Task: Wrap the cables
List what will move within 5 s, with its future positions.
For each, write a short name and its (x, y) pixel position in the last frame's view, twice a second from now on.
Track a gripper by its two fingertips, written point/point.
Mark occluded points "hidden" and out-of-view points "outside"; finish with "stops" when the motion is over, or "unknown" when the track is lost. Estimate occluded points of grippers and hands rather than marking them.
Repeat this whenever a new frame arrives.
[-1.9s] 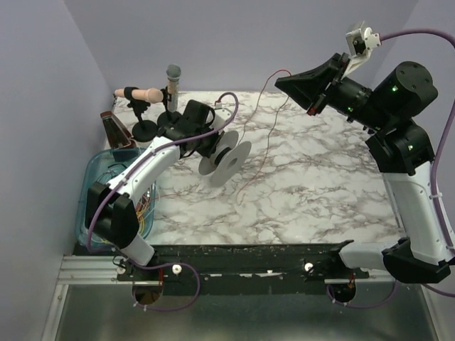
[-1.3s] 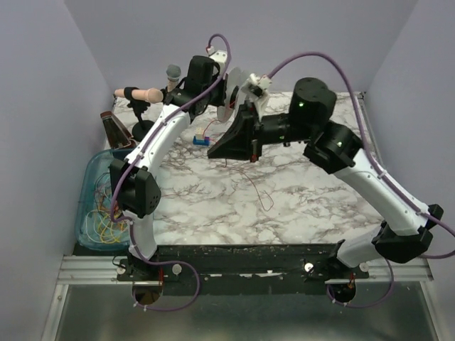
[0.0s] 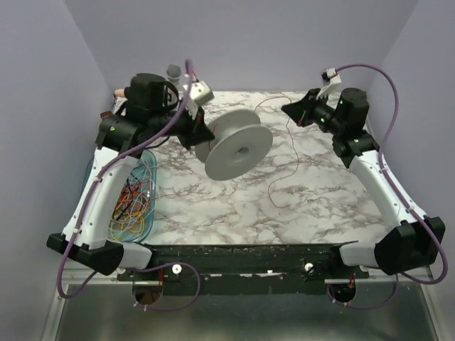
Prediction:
white cable spool: (234, 145) (233, 160) (239, 121) (237, 64) (234, 46) (226, 36) (224, 37) (222, 40) stops
thin red wire: (286, 135) (277, 137) (250, 167) (235, 155) (233, 140) (231, 120) (227, 106) (211, 131) (211, 129) (212, 130) (213, 126)
robot's left gripper: (214, 137)/(214, 137) (217, 158)/(217, 158) (230, 119)/(230, 119) (217, 66)/(217, 66) (216, 53)/(216, 53) (196, 34)/(196, 34) (193, 36)/(193, 36) stops
robot's right gripper: (283, 108)/(283, 108) (279, 111)/(279, 111) (238, 129)/(238, 129) (215, 140)/(215, 140) (222, 141)/(225, 139) (228, 158)/(235, 153) (229, 158)/(238, 153) (224, 173)/(235, 159) (216, 189)/(226, 172) (213, 191)/(225, 180) (213, 181)/(213, 181)

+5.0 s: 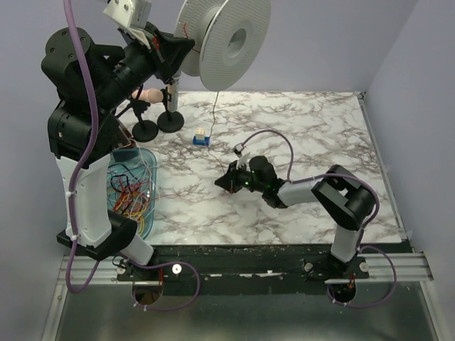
white cable spool: (223, 42) (211, 113) (216, 166) (243, 145) (235, 95) (228, 80) (227, 108) (225, 114) (224, 106) (225, 92) (226, 89)
thin red wire: (213, 126) (255, 123) (279, 130) (257, 118) (232, 116) (223, 121) (234, 135) (223, 141) (213, 142) (230, 138) (223, 134)
robot's left gripper: (192, 39)/(192, 39) (189, 111)/(189, 111) (200, 161)/(200, 161) (228, 138)/(228, 138) (222, 79)/(222, 79) (203, 67)/(203, 67) (206, 96)/(206, 96) (204, 114)/(204, 114) (202, 101)/(202, 101) (200, 86)/(200, 86) (201, 82)/(201, 82)
robot's right gripper: (217, 181)/(217, 181) (301, 122)/(301, 122) (326, 78)/(326, 78) (252, 89)/(252, 89) (203, 148)/(203, 148) (218, 150)/(218, 150) (243, 142)/(243, 142) (249, 157)/(250, 156) (245, 161)/(247, 158) (236, 185)/(242, 166) (221, 164)/(225, 157)

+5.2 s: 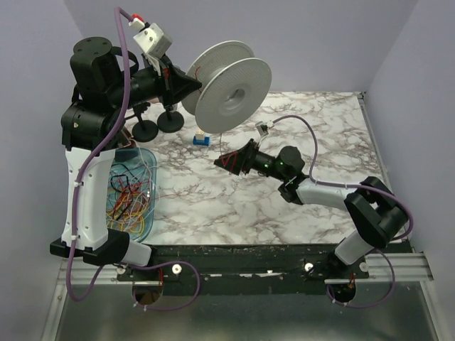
white cable spool: (227, 87) (225, 92) (227, 133) (236, 174) (241, 128) (239, 108) (239, 104) (238, 129) (243, 161) (249, 178) (255, 170)
thin red wire: (220, 133) (218, 137) (235, 143) (250, 145) (229, 128) (227, 120) (234, 118) (237, 131) (240, 153) hidden hidden
robot's left gripper: (201, 82)/(201, 82) (200, 81)/(200, 81) (206, 139)/(206, 139) (224, 161)/(224, 161) (228, 122)/(228, 122) (215, 97)/(215, 97) (216, 97)/(216, 97) (215, 124)/(215, 124) (222, 157)/(222, 157) (231, 170)/(231, 170) (238, 159)/(240, 160)
robot's right gripper: (216, 160)/(220, 157) (219, 152)/(219, 152) (282, 91)/(282, 91) (245, 90)/(245, 90) (202, 122)/(202, 122) (217, 158)/(217, 158) (258, 147)/(258, 147) (274, 131)/(274, 131) (265, 149)/(265, 149) (265, 172)/(265, 172) (274, 173)/(274, 173)

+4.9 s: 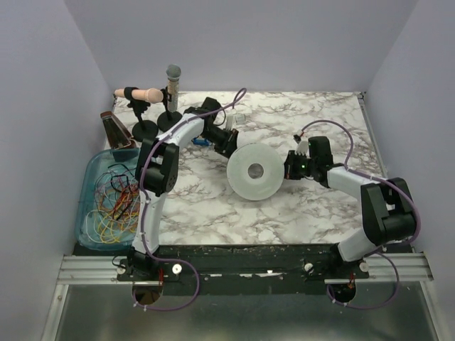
white cable spool: (255, 171) (255, 163) (254, 162) (250, 162) (247, 161) (246, 161) (245, 162) (244, 162) (244, 162) (245, 162) (251, 167)
robot's left gripper: (238, 161)/(239, 162) (235, 156)/(240, 157) (228, 144)/(239, 147) (226, 134)/(238, 138) (230, 125)/(241, 133) (226, 141)/(236, 150) (225, 140)/(235, 149) (223, 138)/(233, 147) (208, 153)/(219, 162) (207, 168)/(217, 175) (216, 152)/(226, 158)
robot's right gripper: (274, 174)/(274, 174) (274, 168)/(274, 168) (277, 166)/(277, 166) (271, 160)/(271, 160) (269, 160)/(269, 160) (264, 154)/(269, 155) (271, 151)/(278, 152) (265, 163)/(277, 158) (252, 132)/(265, 123) (257, 141)/(266, 137) (267, 162)/(278, 159)

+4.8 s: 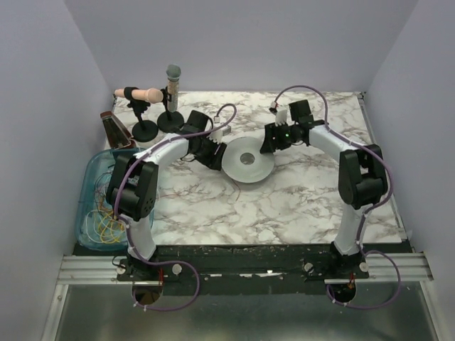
white cable spool: (247, 162) (256, 173) (256, 176) (260, 176) (265, 176) (268, 182) (267, 183) (267, 183) (267, 183) (259, 181) (246, 171)
robot's left gripper: (211, 162)/(221, 169) (230, 144)/(240, 150) (228, 130)/(238, 138) (221, 183)/(228, 192) (234, 181)/(242, 187) (247, 150)/(256, 157) (230, 144)/(239, 154) (271, 186)/(272, 211) (289, 199)/(287, 219) (272, 195)/(270, 216) (246, 184)/(242, 203)
robot's right gripper: (260, 152)/(269, 149) (271, 174)/(282, 174) (270, 159)/(284, 156) (261, 152)/(273, 147) (273, 159)/(288, 158) (278, 171)/(291, 174) (281, 154)/(298, 151) (293, 160)/(311, 159) (295, 166)/(313, 165) stops

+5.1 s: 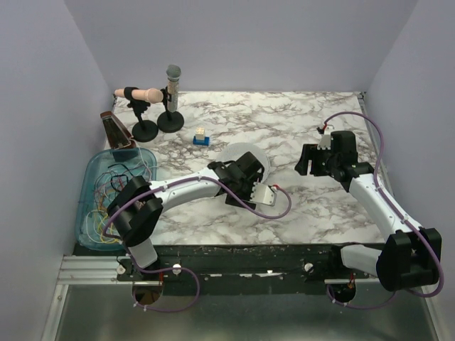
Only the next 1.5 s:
robot's left gripper: (242, 182)/(237, 202) (248, 158)/(249, 184) (181, 145)/(201, 158) (163, 162)/(186, 168)
robot's right gripper: (296, 168)/(313, 167) (297, 166)/(314, 165) (314, 164)/(334, 165) (318, 167)/(339, 170)

